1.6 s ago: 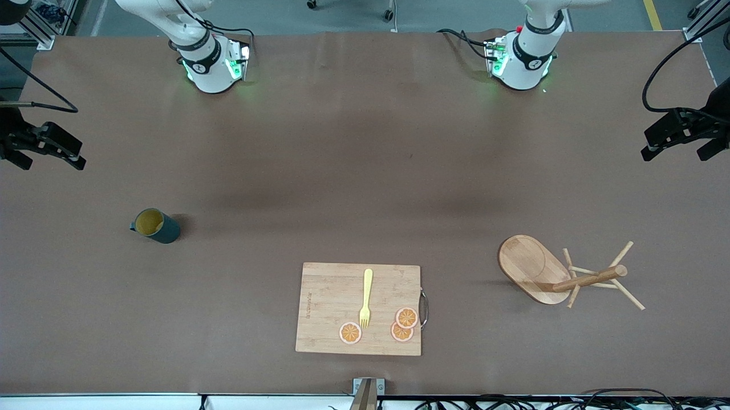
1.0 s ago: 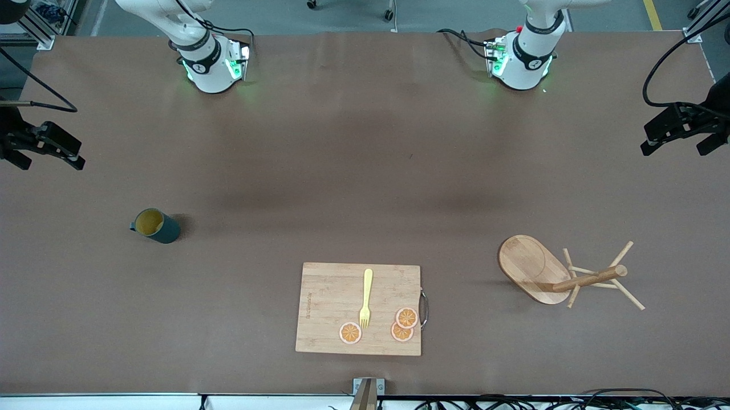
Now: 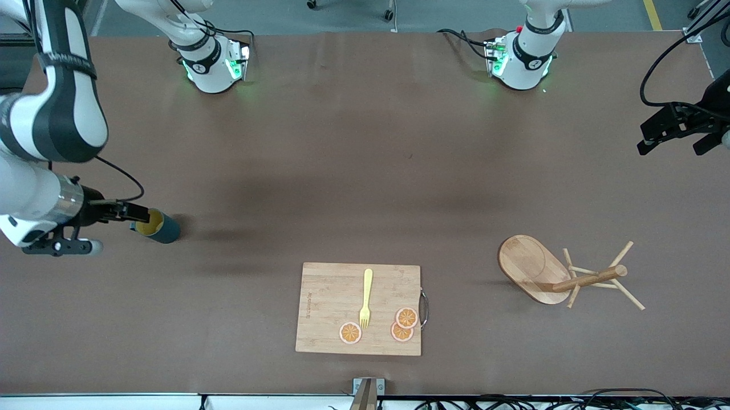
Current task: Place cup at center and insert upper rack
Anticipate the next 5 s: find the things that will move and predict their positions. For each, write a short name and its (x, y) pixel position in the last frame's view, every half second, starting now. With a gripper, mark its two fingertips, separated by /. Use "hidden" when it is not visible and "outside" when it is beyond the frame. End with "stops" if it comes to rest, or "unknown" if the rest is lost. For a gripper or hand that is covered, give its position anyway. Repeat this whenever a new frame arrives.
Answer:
dark teal mug: (156, 226) (157, 226) (157, 226) (157, 226) (160, 226) (188, 231) (271, 224) (339, 207) (367, 198) (395, 190) (400, 188)
robot's right gripper: (108, 218)/(145, 218) (131, 231)/(164, 231) (148, 230)/(179, 231) (154, 223)/(180, 224) (164, 222)/(172, 223) (193, 226)/(194, 225) (285, 212)/(287, 212) (364, 199)/(366, 199) (403, 184)/(405, 184) (412, 185)/(417, 187) (410, 183)/(436, 191)

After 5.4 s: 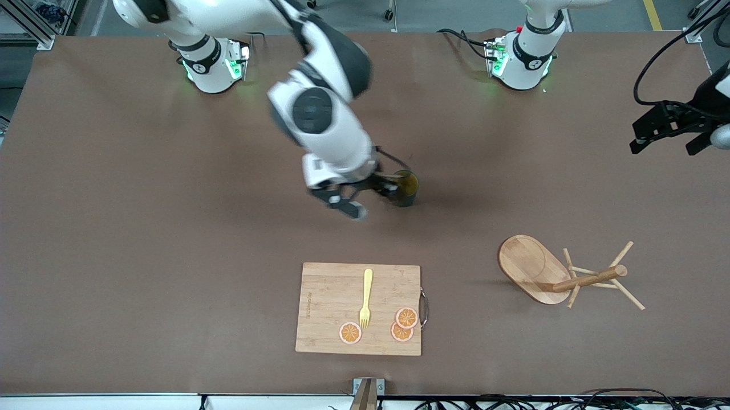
robot's left gripper: (635, 150)/(686, 151) (570, 126)/(620, 132) (474, 92)/(522, 97) (404, 91)/(447, 94) (370, 109)/(408, 107) (355, 144)/(387, 138) (349, 153)/(380, 148) (353, 156)/(382, 153) (361, 168)/(389, 164) (360, 175)/(387, 172) (360, 181)/(387, 178)
robot's right gripper: (365, 184)/(396, 200) (188, 194)/(224, 209) (47, 200)/(95, 207) outside/(47, 180) (6, 168)/(55, 171) (16, 156)/(64, 158) stops

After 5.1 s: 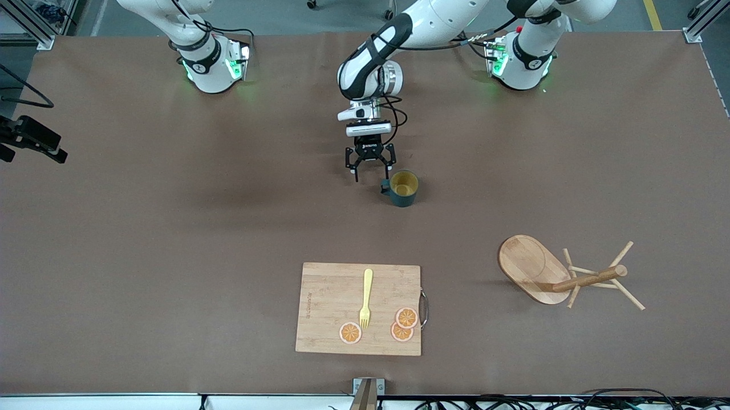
dark teal mug: (400, 188) (400, 188) (400, 188) (399, 189) (396, 191) (394, 193) (390, 197) (399, 195) (424, 204) (451, 218) (483, 230)
robot's left gripper: (359, 181)/(386, 179) (361, 188)/(385, 186) (363, 192)/(386, 190) (363, 195)/(385, 192) (368, 199)/(384, 197) (374, 202)/(377, 202) (367, 206)/(369, 206) (366, 205)/(368, 204) (398, 216)/(399, 215) (430, 241)/(430, 239) (466, 255)/(466, 253)

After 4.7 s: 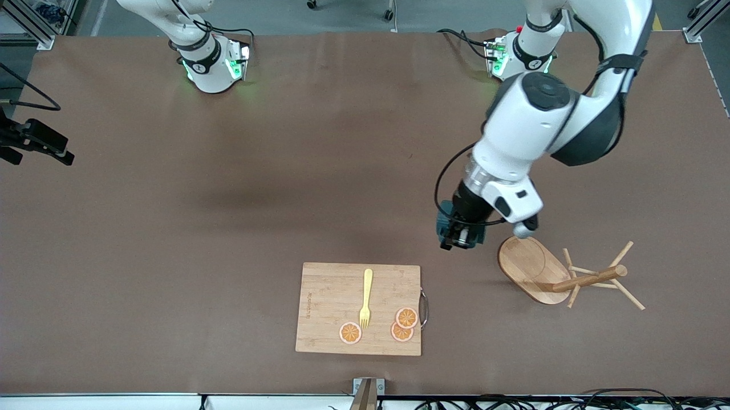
dark teal mug: (460, 224) (503, 234) (537, 244) (550, 251) (550, 254) (567, 263) (570, 268) (570, 271) stops
robot's left gripper: (444, 247)/(445, 245) (486, 260)/(486, 258) (540, 271)/(539, 269) (548, 276)/(547, 274) (550, 279)/(549, 277) (568, 288)/(567, 286) (572, 292)/(571, 290) (586, 299)/(581, 291) (621, 308)/(599, 277) (622, 236)/(635, 217) (625, 177)/(665, 173)

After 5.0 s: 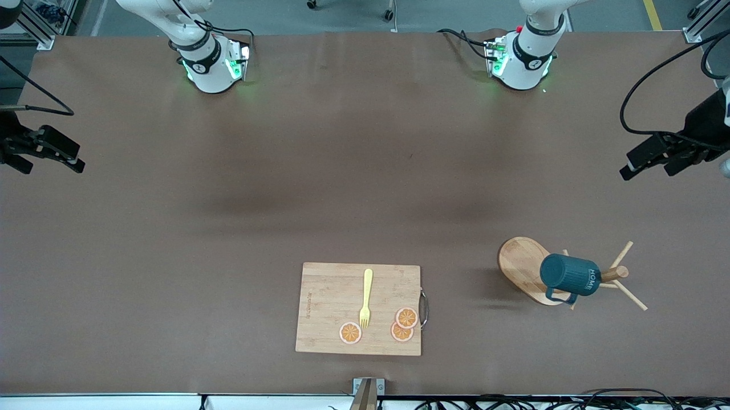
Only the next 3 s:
robot's left gripper: (625, 177)/(665, 173) (621, 159)/(667, 158) (624, 157)/(670, 157) (631, 158)/(677, 158) (627, 165)/(672, 164) stops

